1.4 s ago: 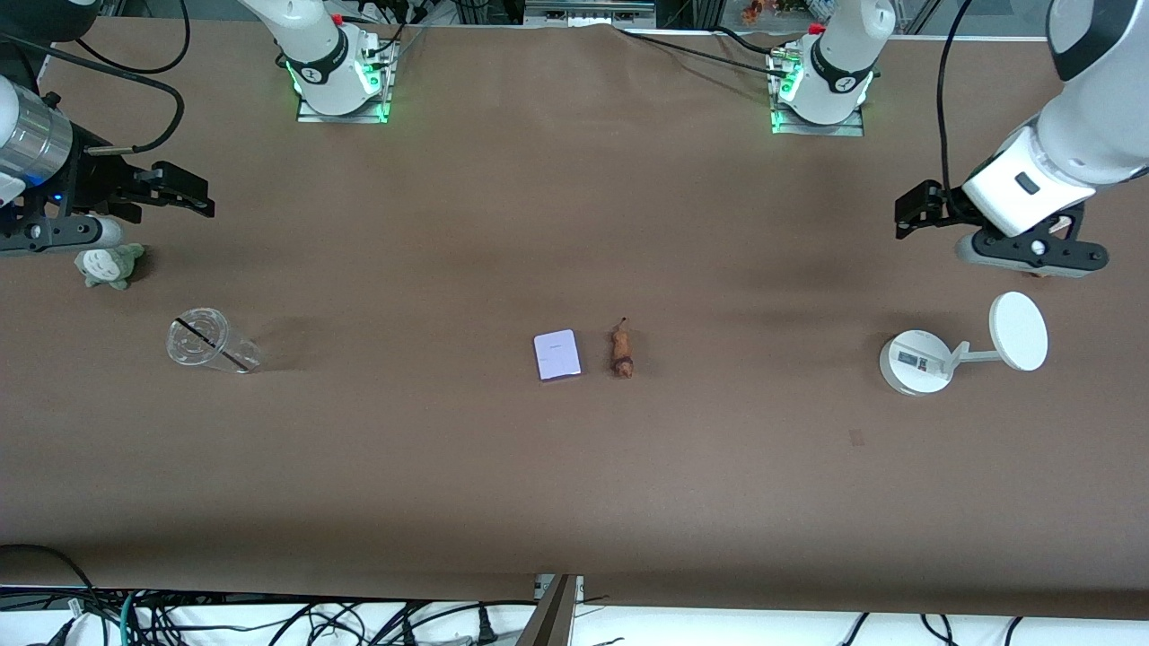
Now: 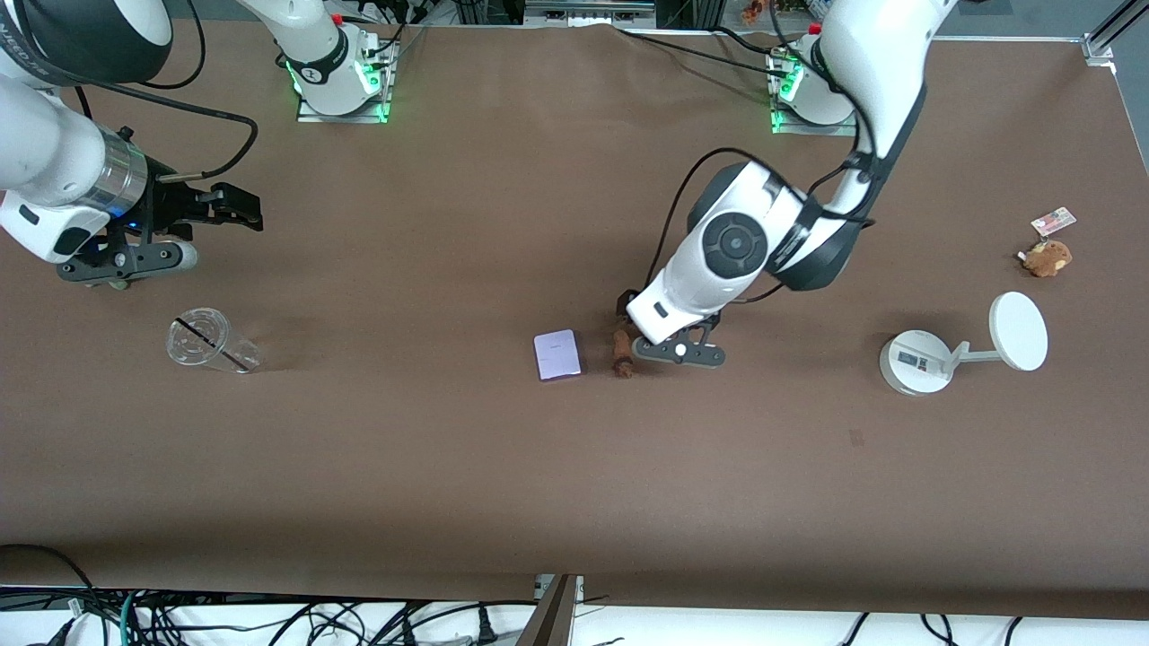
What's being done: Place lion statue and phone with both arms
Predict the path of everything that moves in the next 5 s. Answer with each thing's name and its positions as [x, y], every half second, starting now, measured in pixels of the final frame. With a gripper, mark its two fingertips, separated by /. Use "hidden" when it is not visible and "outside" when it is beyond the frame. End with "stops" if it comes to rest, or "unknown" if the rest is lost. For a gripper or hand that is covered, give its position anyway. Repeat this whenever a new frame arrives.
brown lion statue: [621, 348] hidden hidden hidden hidden [849, 372] [850, 366] stops
robot's left gripper: [631, 318]/[682, 326] [597, 341]/[644, 347] [603, 350]/[637, 355] [622, 356]/[639, 358] [742, 356]/[763, 359] [848, 370]/[868, 374] [844, 367]/[863, 371] [849, 361]/[867, 364] [838, 361]/[855, 363] [831, 362]/[860, 365] [836, 357]/[886, 364]
robot's right gripper: [192, 234]/[257, 225] [191, 234]/[256, 225] [190, 235]/[255, 227] [190, 236]/[255, 227] [190, 236]/[255, 227] [235, 251]/[301, 241] [350, 299]/[411, 290] [416, 343]/[470, 334] [447, 361]/[498, 355] [498, 367]/[546, 360] [522, 365]/[568, 357]

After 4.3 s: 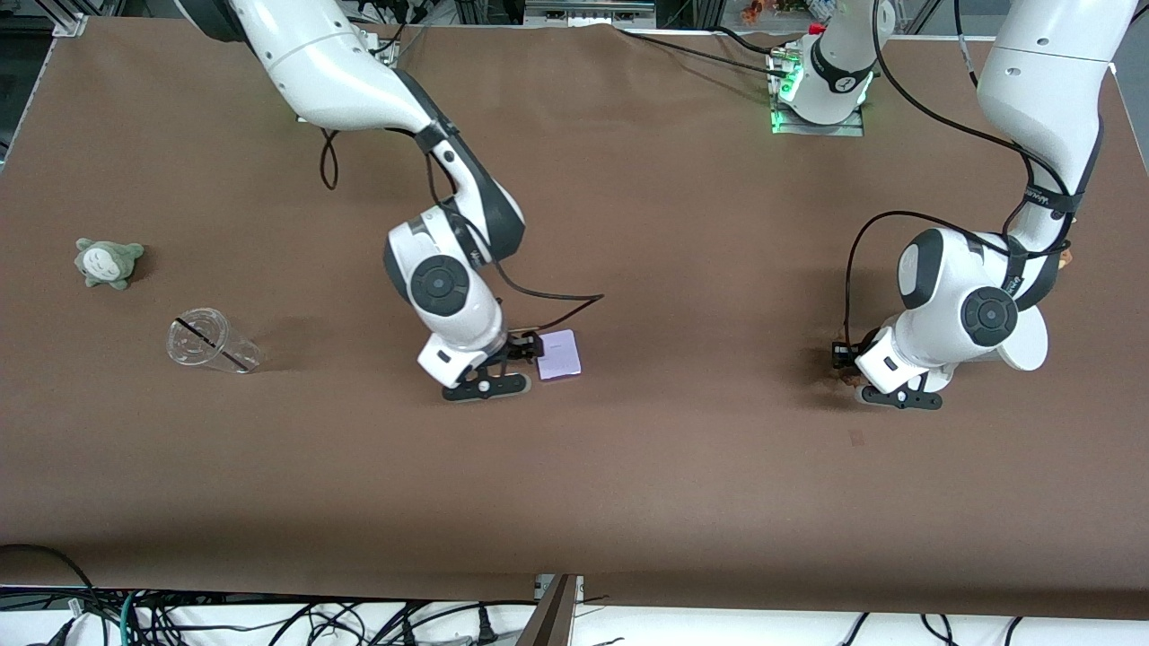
lavender folded phone: [557, 355] [557, 355] [557, 355] hidden [537, 364] [458, 361] [341, 369] [293, 385] [304, 387] [312, 384] [314, 371]
robot's left gripper: [836, 362]/[854, 364] [827, 362]/[872, 367] [864, 339]/[920, 347] [931, 293]/[1000, 301] [959, 266]/[1037, 272] [958, 255]/[1033, 259] [959, 254]/[1033, 258] [957, 252]/[1032, 255] [953, 249]/[1027, 253] stops
robot's right gripper: [477, 366]/[526, 359] [510, 366]/[557, 359] [532, 368]/[577, 359] [535, 370]/[579, 361] [525, 379]/[565, 373] [435, 378]/[483, 375] [309, 384]/[360, 383] [269, 397]/[313, 397] [288, 402]/[329, 403] [291, 397]/[332, 398] [294, 380]/[335, 379]

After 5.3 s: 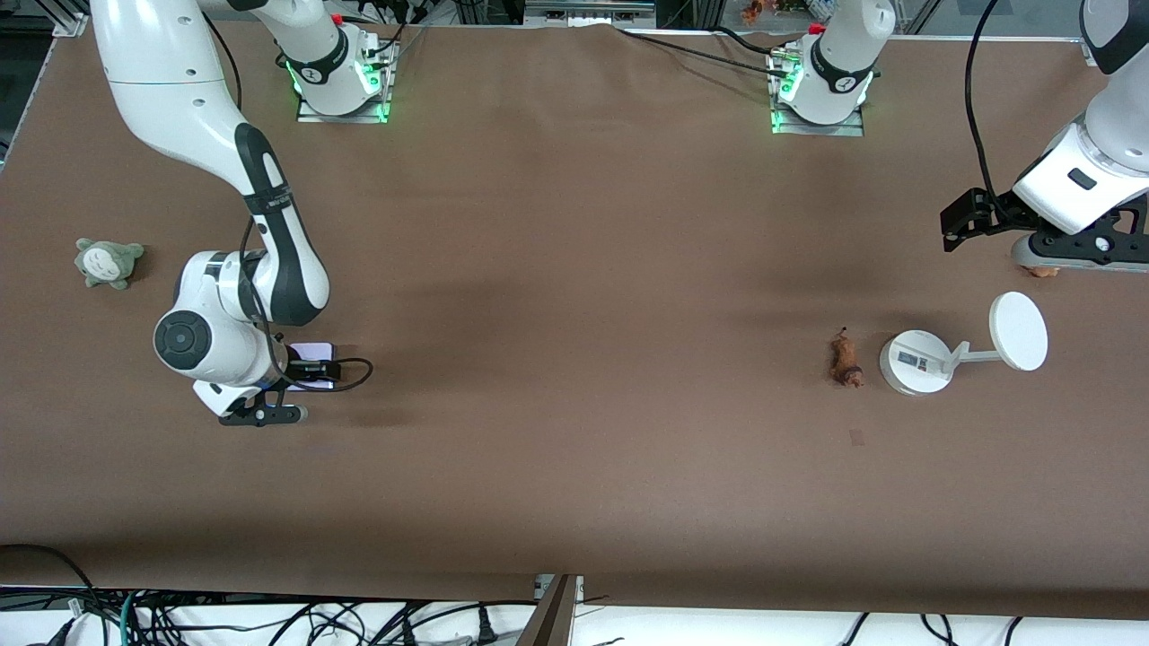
robot's right gripper: [289, 378]/[330, 377] [272, 377]/[312, 376] [277, 378]/[316, 377] [276, 381]/[322, 379] [242, 358]/[295, 353] [165, 307]/[231, 300] [112, 275]/[186, 267] [121, 263]/[193, 255] [91, 228]/[166, 221] [88, 192]/[159, 188] [105, 201]/[174, 195]

